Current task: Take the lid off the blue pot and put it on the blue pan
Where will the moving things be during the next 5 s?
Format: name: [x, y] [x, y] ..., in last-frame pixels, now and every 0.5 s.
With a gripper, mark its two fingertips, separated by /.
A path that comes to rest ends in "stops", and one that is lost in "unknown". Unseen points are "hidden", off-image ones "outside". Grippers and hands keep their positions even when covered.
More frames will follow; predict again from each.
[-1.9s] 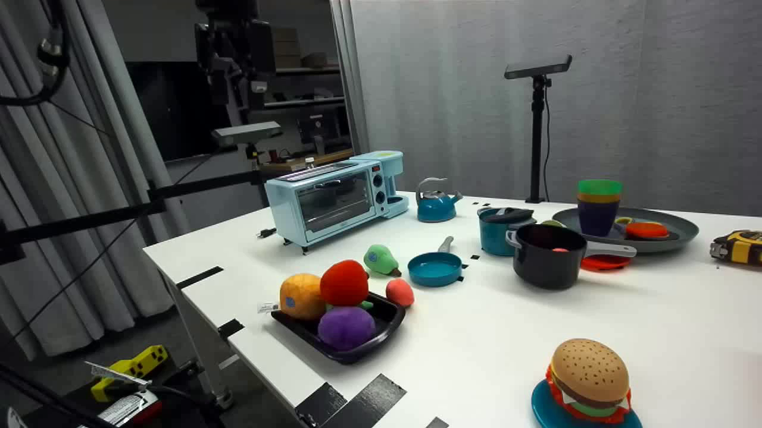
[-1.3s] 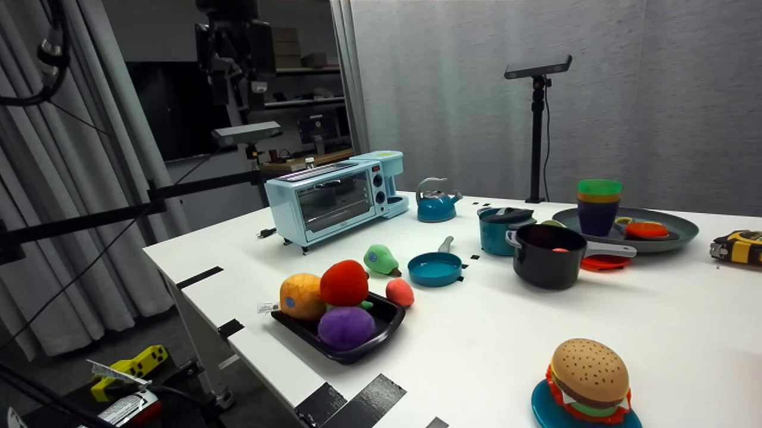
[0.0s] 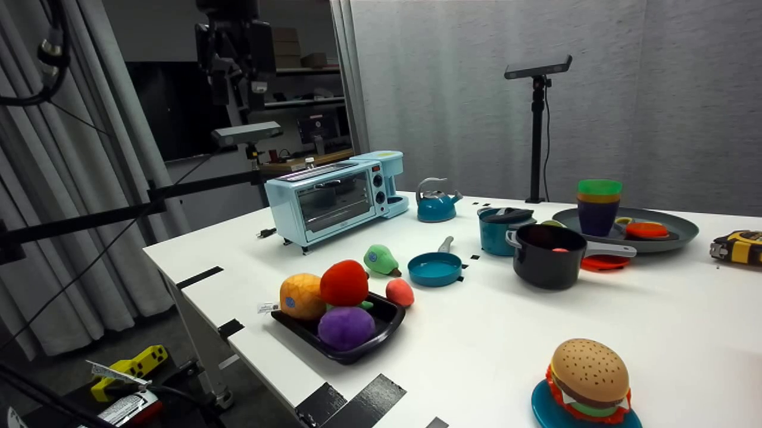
robot gripper: [220, 103]/[257, 108] [220, 103]/[257, 108] [220, 103]/[257, 108] [289, 77]/[328, 76] [334, 61]/[373, 57] [347, 67]/[388, 62] [370, 87]/[412, 81] [394, 115]/[436, 109] [402, 126]/[443, 120] [424, 149]/[465, 145] [442, 165]/[482, 162]

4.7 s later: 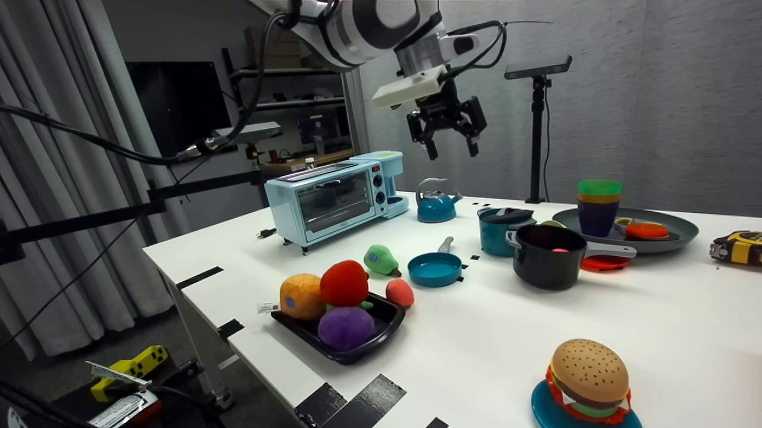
grey pot lid: [506, 215] [506, 215] [506, 215] [506, 215] [506, 215] [506, 215] [506, 215] [511, 214] [515, 208] [505, 189] [485, 176]
robot gripper: [433, 158]/[474, 155] [446, 168]/[486, 166] [458, 178]/[499, 177] [469, 188]/[510, 187] [477, 195]/[517, 194] [482, 205]/[521, 204] [493, 210]/[520, 209] [506, 211]/[517, 210] [513, 205]/[520, 203] [503, 184]/[511, 183] [482, 171]/[489, 170]

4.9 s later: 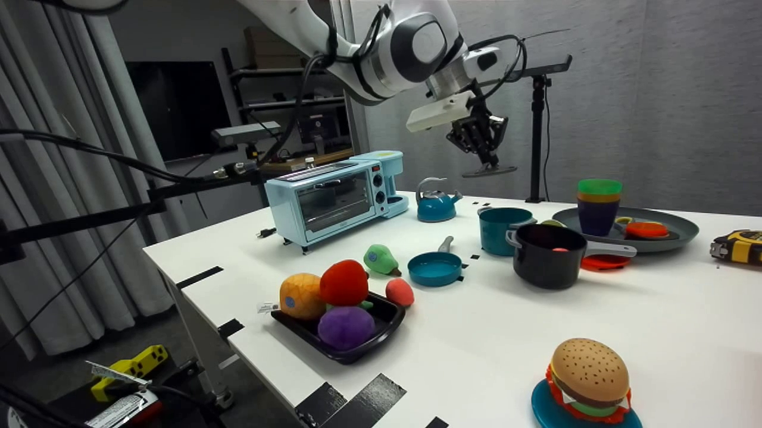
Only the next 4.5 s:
grey pot lid: [489, 170] [471, 191] [453, 211] [436, 231] [433, 231] [431, 231] [429, 236] [428, 264] [427, 282] [427, 282]
robot gripper: [487, 165]/[494, 164] [469, 186]/[476, 185] [450, 207]/[458, 206] [433, 226]/[442, 226] [430, 226]/[438, 226] [427, 227]/[435, 227] [424, 227]/[434, 227] [413, 226]/[445, 223] [406, 225]/[452, 221] [406, 225]/[452, 220]

